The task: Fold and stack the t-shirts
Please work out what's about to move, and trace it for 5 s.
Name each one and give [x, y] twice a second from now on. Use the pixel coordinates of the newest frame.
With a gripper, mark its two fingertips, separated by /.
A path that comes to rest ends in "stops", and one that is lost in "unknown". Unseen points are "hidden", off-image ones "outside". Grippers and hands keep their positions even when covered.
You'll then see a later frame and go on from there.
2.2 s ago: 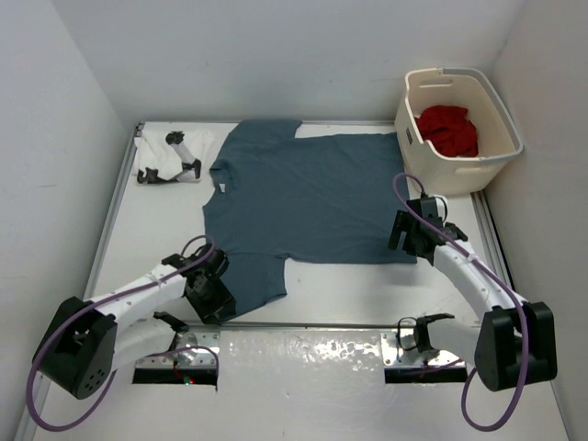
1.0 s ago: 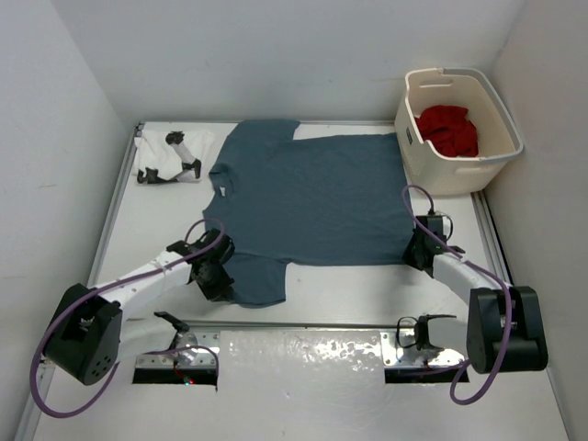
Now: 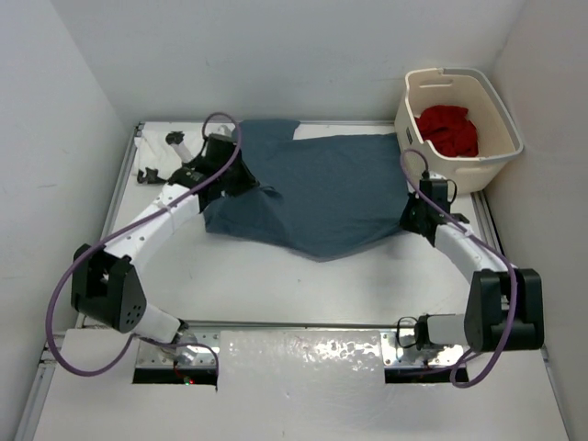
blue t-shirt: [308, 188] [306, 178] [305, 177] [304, 175] [304, 175] [303, 183] [296, 220] [295, 237] [298, 240] stops
robot's left gripper: [256, 183]/[257, 182] [241, 143]/[242, 142] [236, 139]/[237, 138] [223, 146]/[249, 134] [226, 184]/[252, 171] [226, 210]/[251, 197] [212, 261]/[237, 243] [195, 266]/[223, 245] [212, 145]/[241, 132] [222, 146]/[250, 139] [231, 158]/[254, 155]
robot's right gripper: [401, 222]/[402, 222] [404, 190]/[405, 190] [402, 181]/[403, 181] [386, 176]/[405, 180] [366, 197]/[395, 201] [368, 214]/[396, 218] [370, 252]/[400, 258] [372, 274]/[402, 283] [376, 193]/[409, 200] [378, 177]/[409, 180] [381, 178]/[412, 182]

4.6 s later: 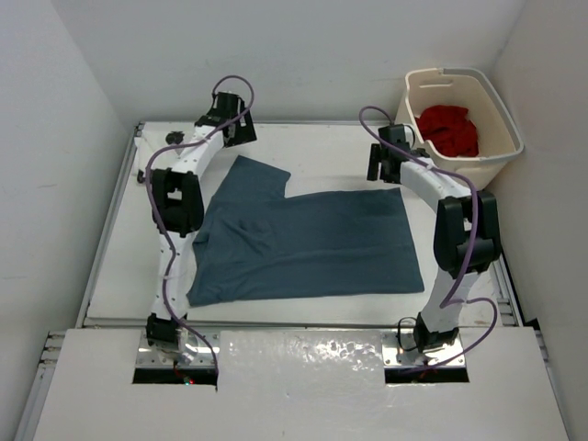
blue t-shirt: [300, 242] [300, 242] [300, 242] [300, 242] [300, 242] [300, 242] [301, 243] [303, 248] [305, 255] [306, 260] [306, 261]
robot's left gripper: [224, 146]/[251, 140] [234, 158]/[252, 156] [241, 157]/[243, 157] [243, 159]/[244, 159] [243, 159]/[244, 159] [243, 151]/[244, 150] [235, 155]/[237, 155] [223, 187]/[225, 187] [211, 244]/[213, 243] [207, 277]/[208, 276] [209, 288]/[210, 287]
robot's right gripper: [379, 177]/[411, 180] [380, 179]/[411, 182] [378, 182]/[409, 186] [377, 183]/[406, 189] [384, 183]/[402, 189] [398, 195]/[400, 196] [401, 190]/[401, 190] [406, 202]/[407, 202] [408, 207]/[409, 208] [411, 223]/[412, 223] [410, 238]/[414, 239]

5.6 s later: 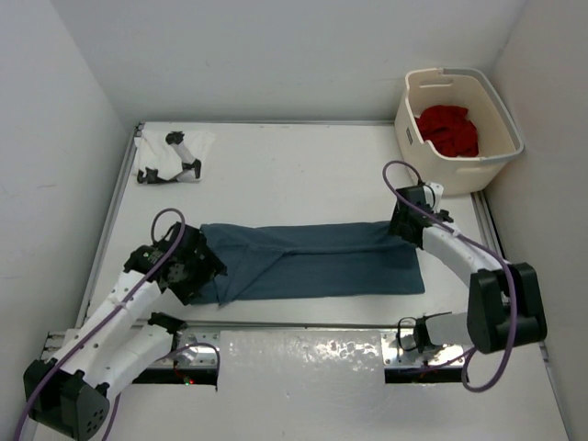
blue t-shirt: [306, 262] [307, 252] [308, 242] [302, 219] [290, 211] stops
robot's left gripper: [203, 295]/[225, 275] [227, 248]/[253, 229] [254, 208]/[279, 193] [290, 144]/[310, 132] [298, 140]/[315, 127] [286, 108]/[309, 96] [232, 183]/[259, 171] [230, 295]/[254, 278] [246, 296]/[255, 290] [250, 294]/[252, 293] [250, 290]/[251, 290]
robot's right gripper: [401, 230]/[429, 239] [373, 225]/[404, 229] [361, 240]/[390, 245] [318, 269]/[343, 267] [281, 288]/[302, 278] [280, 260]/[304, 243] [323, 275]/[352, 263] [315, 291]/[342, 283] [311, 288]/[332, 284] [314, 288]/[324, 287] [324, 291]/[325, 291]

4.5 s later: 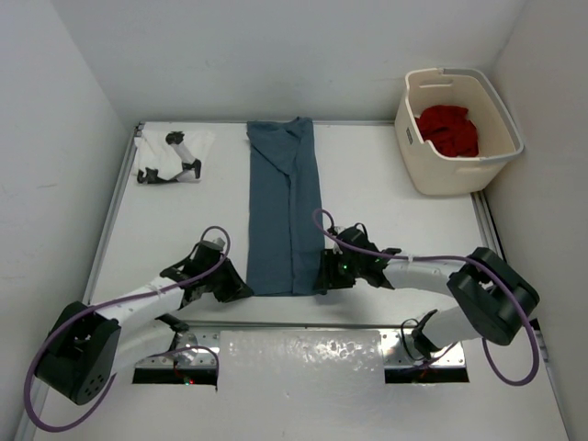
blue t-shirt: [286, 209] [286, 209] [286, 191] [285, 179] [285, 175] [285, 174] [284, 173] [284, 173] [284, 173] [284, 173] [290, 188]
robot's left gripper: [250, 294]/[251, 293] [250, 290]/[251, 289] [261, 244]/[262, 243] [258, 183]/[259, 182] [260, 173]/[261, 172] [257, 172]/[258, 171] [250, 175]/[268, 164] [238, 185]/[263, 171] [240, 229]/[262, 218] [255, 226]/[257, 224] [257, 236]/[259, 235]
robot's right gripper: [314, 288]/[324, 287] [324, 291]/[325, 291] [318, 242]/[319, 242] [314, 192]/[315, 192] [309, 177]/[310, 177] [309, 178]/[310, 178] [300, 173]/[318, 175] [302, 173]/[328, 174] [310, 219]/[334, 224] [312, 218]/[321, 222] [322, 231]/[323, 231]

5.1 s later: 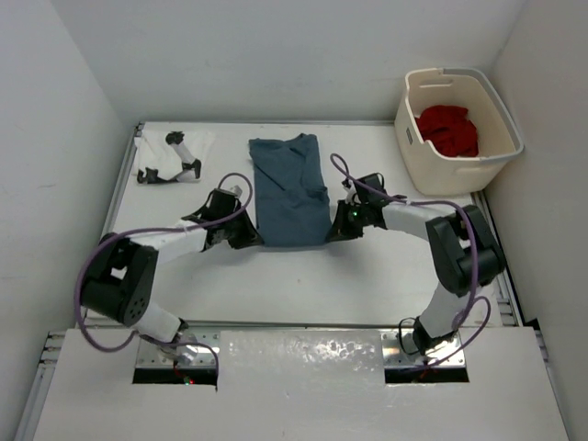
blue t-shirt: [291, 192] [301, 207] [299, 201] [296, 193] [295, 185] stops
robot's left gripper: [262, 242]/[263, 242] [266, 235]/[268, 234] [258, 195]/[259, 195] [265, 161]/[266, 160] [262, 151]/[277, 143] [259, 142]/[284, 130] [279, 160]/[300, 148] [277, 157]/[298, 144] [257, 136]/[284, 128] [250, 177]/[276, 173] [259, 182]/[279, 180]
robot's right gripper: [328, 239]/[329, 239] [340, 243]/[340, 243] [336, 205]/[337, 205] [335, 178]/[335, 178] [322, 157]/[340, 165] [319, 143]/[338, 147] [302, 156]/[317, 166] [304, 151]/[317, 162] [323, 144]/[343, 145] [339, 192]/[364, 191] [343, 185]/[369, 183]

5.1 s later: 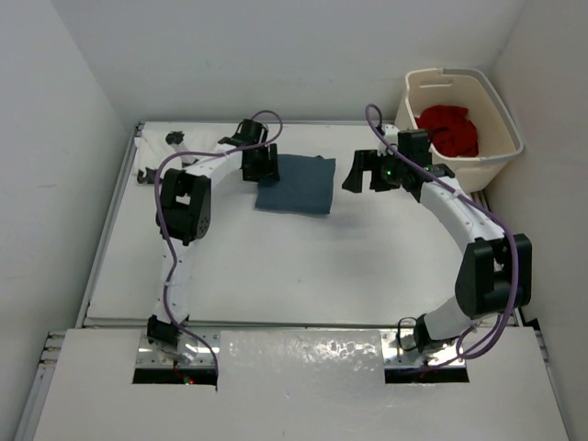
blue t-shirt: [295, 185] [292, 184] [248, 170] [200, 153] [192, 143] [176, 140] [171, 150] [170, 150] [168, 150] [156, 150] [153, 150]
robot's left gripper: [263, 182]/[280, 180] [272, 179]/[274, 179] [228, 152]/[230, 152] [185, 127]/[188, 128] [177, 120]/[180, 121] [159, 116]/[162, 117] [148, 138]/[150, 138] [126, 124]/[158, 125] [144, 130]/[174, 123] [205, 153]/[238, 145] [200, 156]/[234, 147]
robot's right gripper: [344, 185]/[370, 183] [348, 183]/[375, 179] [353, 186]/[381, 182] [354, 187]/[383, 182] [355, 187]/[384, 182] [356, 187]/[385, 183] [354, 193]/[383, 189] [350, 187]/[378, 184] [356, 185]/[385, 182] [407, 124]/[442, 130] [435, 116]/[462, 128]

